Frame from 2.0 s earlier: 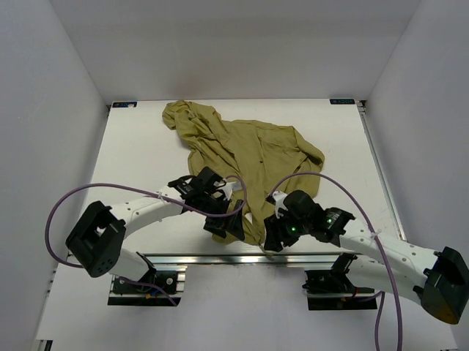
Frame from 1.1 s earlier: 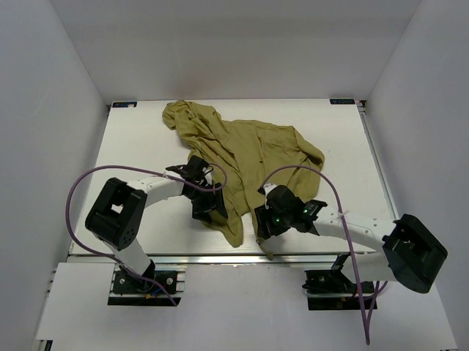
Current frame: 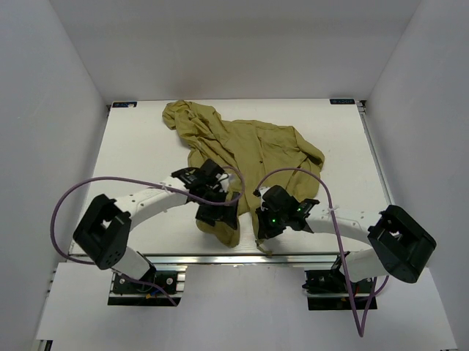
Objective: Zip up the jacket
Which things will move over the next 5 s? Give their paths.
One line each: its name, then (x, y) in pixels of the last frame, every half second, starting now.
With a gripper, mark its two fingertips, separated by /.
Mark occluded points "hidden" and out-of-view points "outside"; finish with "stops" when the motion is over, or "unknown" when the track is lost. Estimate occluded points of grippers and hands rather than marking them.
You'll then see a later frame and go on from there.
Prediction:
robot's left gripper: (215, 224)/(236, 227) (223, 236)/(240, 240) (224, 237)/(241, 240) (221, 240)/(237, 243) (228, 242)/(232, 243) (233, 230)/(233, 230) (242, 195)/(242, 195) stops
robot's right gripper: (259, 236)/(259, 236) (260, 235)/(260, 235) (262, 234)/(262, 234) (263, 235)/(263, 235) (264, 234)/(264, 234) (260, 224)/(260, 224) (252, 205)/(252, 205) (253, 203)/(253, 203) stops

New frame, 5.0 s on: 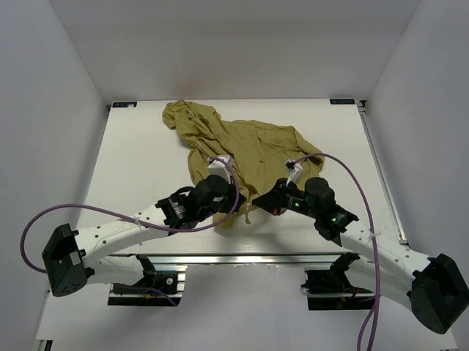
robot's left gripper: (244, 197)/(244, 197) (244, 198)/(244, 198) (244, 198)/(244, 198) (243, 198)/(243, 198) (243, 198)/(243, 198) (243, 198)/(243, 198) (243, 198)/(243, 198) (243, 199)/(243, 199) (248, 207)/(248, 207) (250, 212)/(250, 212) (248, 217)/(248, 217)

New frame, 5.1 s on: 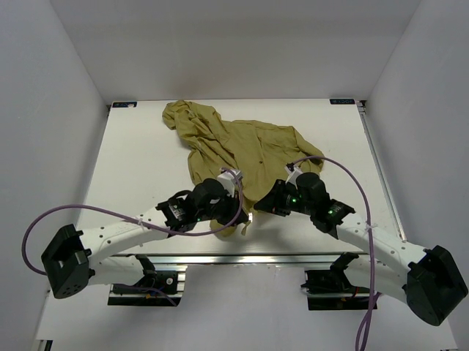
robot's left gripper: (247, 217)/(247, 217) (248, 218)/(248, 218) (247, 211)/(247, 211) (246, 204)/(246, 204) (244, 199)/(244, 199) (244, 199)/(244, 199) (244, 200)/(244, 200) (245, 204)/(245, 204) (241, 213)/(241, 213) (238, 220)/(238, 220) (233, 232)/(233, 232)
robot's right gripper: (255, 205)/(257, 206) (254, 206)/(265, 205) (254, 224)/(269, 210) (237, 225)/(254, 220) (235, 218)/(246, 217) (231, 211)/(237, 211) (235, 209)/(235, 209) (241, 202)/(241, 202) (243, 200)/(243, 200) (236, 190)/(236, 190) (233, 150)/(233, 150)

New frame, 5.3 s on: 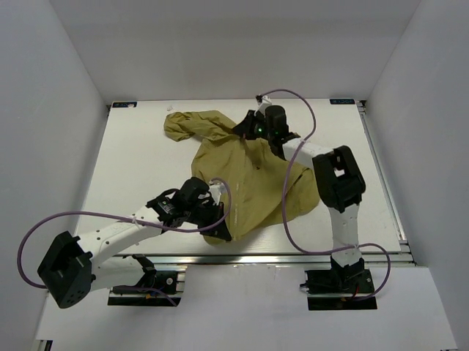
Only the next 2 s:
robot's left gripper: (231, 239)/(231, 239) (231, 232)/(231, 232) (217, 246)/(237, 243) (177, 169)/(199, 160) (141, 159)/(161, 145)
robot's right gripper: (234, 129)/(234, 129) (230, 100)/(230, 100) (240, 102)/(254, 101) (295, 112)/(312, 119) (323, 148)/(344, 158)

